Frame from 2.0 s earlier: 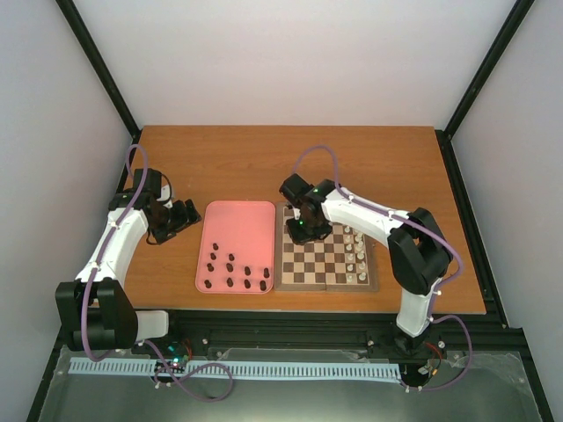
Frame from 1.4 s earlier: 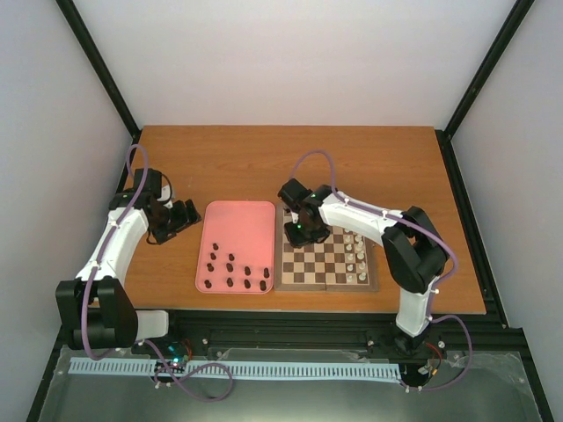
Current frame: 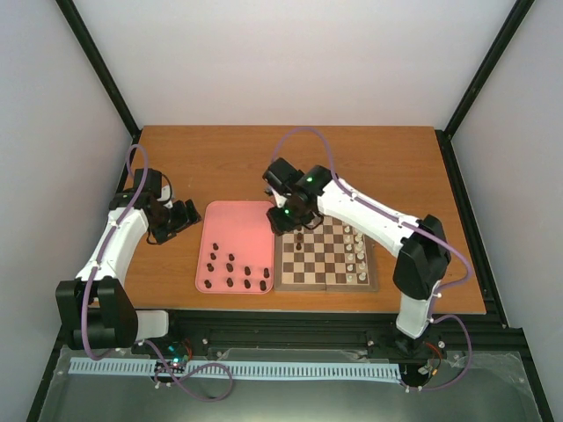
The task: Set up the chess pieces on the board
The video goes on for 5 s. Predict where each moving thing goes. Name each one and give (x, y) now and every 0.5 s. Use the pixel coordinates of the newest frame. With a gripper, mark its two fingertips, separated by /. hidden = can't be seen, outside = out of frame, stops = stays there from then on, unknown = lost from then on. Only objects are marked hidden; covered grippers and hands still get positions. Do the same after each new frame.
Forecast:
robot's right gripper: (274, 231)/(289, 224) (229, 246)/(242, 237) (226, 257)/(237, 249) (227, 257)/(235, 252) (227, 257)/(233, 253) (231, 256)/(232, 255) (269, 232)/(271, 231) (297, 250)/(299, 249) (298, 252)/(300, 252) (297, 254)/(301, 253) (296, 256)/(304, 254)

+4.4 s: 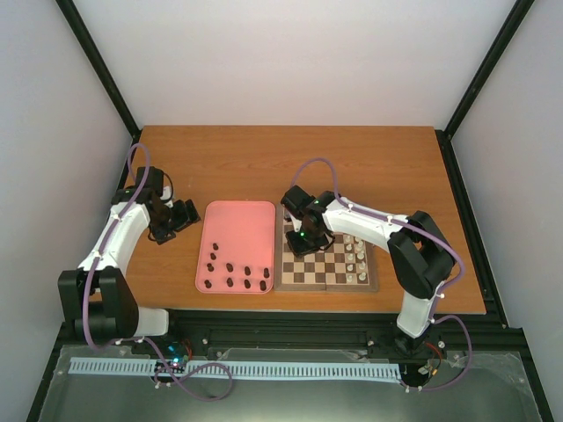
robot's left gripper: (175, 235)/(200, 220) (175, 235)/(200, 219) (176, 234)/(200, 219) (173, 236)/(198, 221) (155, 245)/(179, 226) (158, 246)/(181, 227) stops
robot's right gripper: (298, 253)/(300, 253) (296, 256)/(303, 254) (282, 236)/(296, 232) (233, 229)/(245, 224) (211, 239)/(223, 234) (211, 248)/(220, 243) (211, 247)/(218, 244) (215, 246)/(217, 245) (266, 224)/(268, 223) (306, 256)/(308, 256) (299, 262)/(300, 261)

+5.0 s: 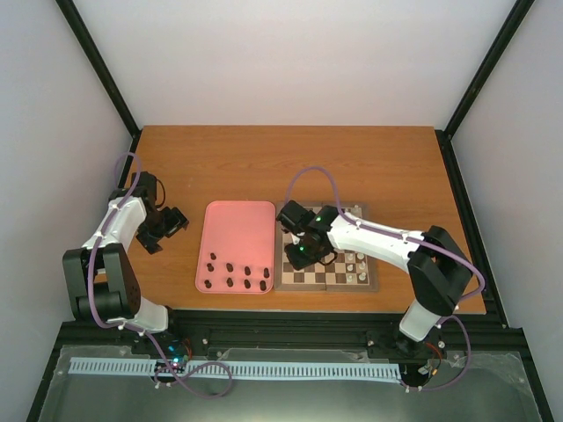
robot's right gripper: (298, 262)/(300, 261) (297, 264)/(299, 263) (296, 266)/(299, 264) (290, 258)/(301, 253) (236, 237)/(248, 229) (208, 254)/(218, 246) (207, 257)/(214, 251) (211, 257)/(213, 255) (231, 237)/(232, 236) (302, 263)/(303, 262) (301, 274)/(303, 273)

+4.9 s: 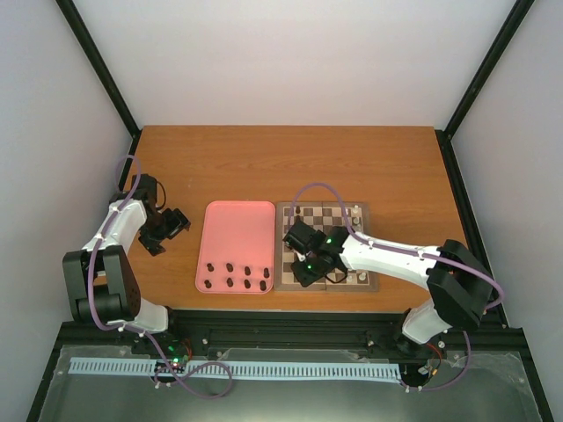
robot's right gripper: (303, 274)/(305, 273) (298, 275)/(300, 274) (297, 276)/(299, 275) (295, 276)/(300, 273) (280, 255)/(291, 247) (261, 264)/(273, 255) (249, 262)/(260, 253) (213, 258)/(221, 248) (202, 269)/(209, 259) (208, 271)/(214, 262) (209, 268)/(212, 264)

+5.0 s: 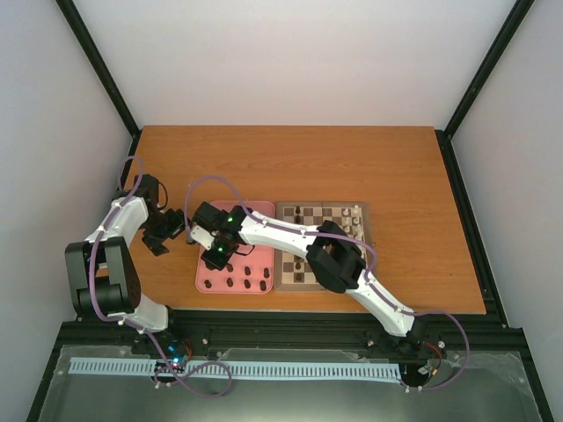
dark chess piece: (210, 267) hidden hidden hidden hidden hidden hidden hidden hidden (288, 210) (288, 210)
robot's right gripper: (209, 268)/(212, 264) (214, 250)/(215, 248) (266, 189)/(268, 188) (282, 211)/(284, 209) (286, 210)/(288, 209) (287, 209)/(289, 208) (287, 210)/(289, 209) (285, 210)/(288, 208) (286, 213)/(292, 210) (281, 200)/(291, 196) (226, 222)/(236, 213)

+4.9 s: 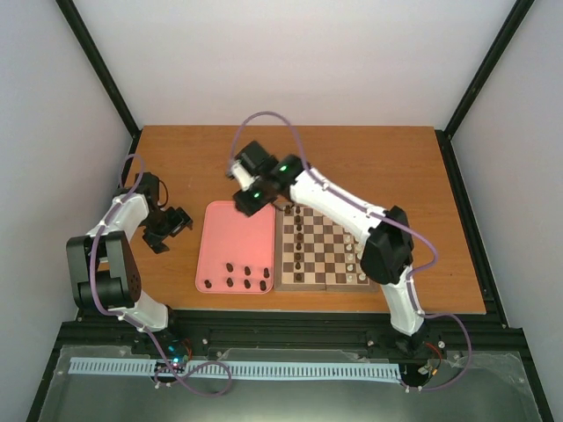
robot's right gripper: (238, 209)/(249, 201) (202, 277)/(209, 266) (202, 287)/(208, 277) (203, 286)/(208, 279) (206, 287)/(208, 284) (208, 278)/(209, 276) (228, 219)/(230, 217) (276, 216)/(278, 214) (284, 221)/(286, 219) stops

